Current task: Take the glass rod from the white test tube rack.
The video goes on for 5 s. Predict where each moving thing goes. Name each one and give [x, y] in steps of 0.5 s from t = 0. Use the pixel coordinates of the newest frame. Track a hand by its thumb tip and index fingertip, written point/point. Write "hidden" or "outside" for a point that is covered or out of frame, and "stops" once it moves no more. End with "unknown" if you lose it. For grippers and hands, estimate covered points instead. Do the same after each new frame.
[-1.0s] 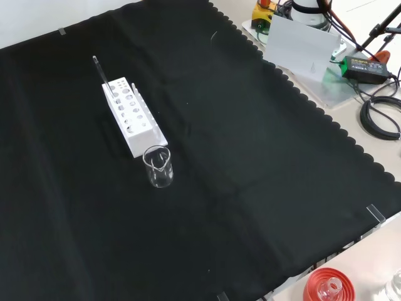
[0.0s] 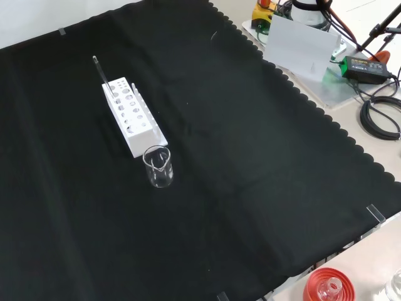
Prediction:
white and black robot hand: outside outside outside outside outside outside outside outside [140, 8]/[88, 2] [138, 14]/[85, 9] [133, 16]/[83, 13]

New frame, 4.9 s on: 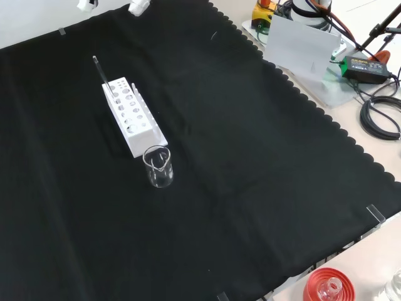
clear glass rod: [109, 87] [109, 87] [109, 87] [109, 87] [109, 87] [109, 87] [109, 87] [109, 87] [110, 81] [111, 75] [112, 67]
white and black robot hand: [135, 14]/[83, 9] [128, 27]/[80, 27] [122, 34]/[76, 36] [116, 41]/[72, 44] [116, 49]/[75, 55] [116, 58]/[78, 66] [111, 64]/[80, 73] [105, 66]/[83, 76] [108, 61]/[90, 67] [111, 55]/[97, 58] [113, 46]/[104, 46]

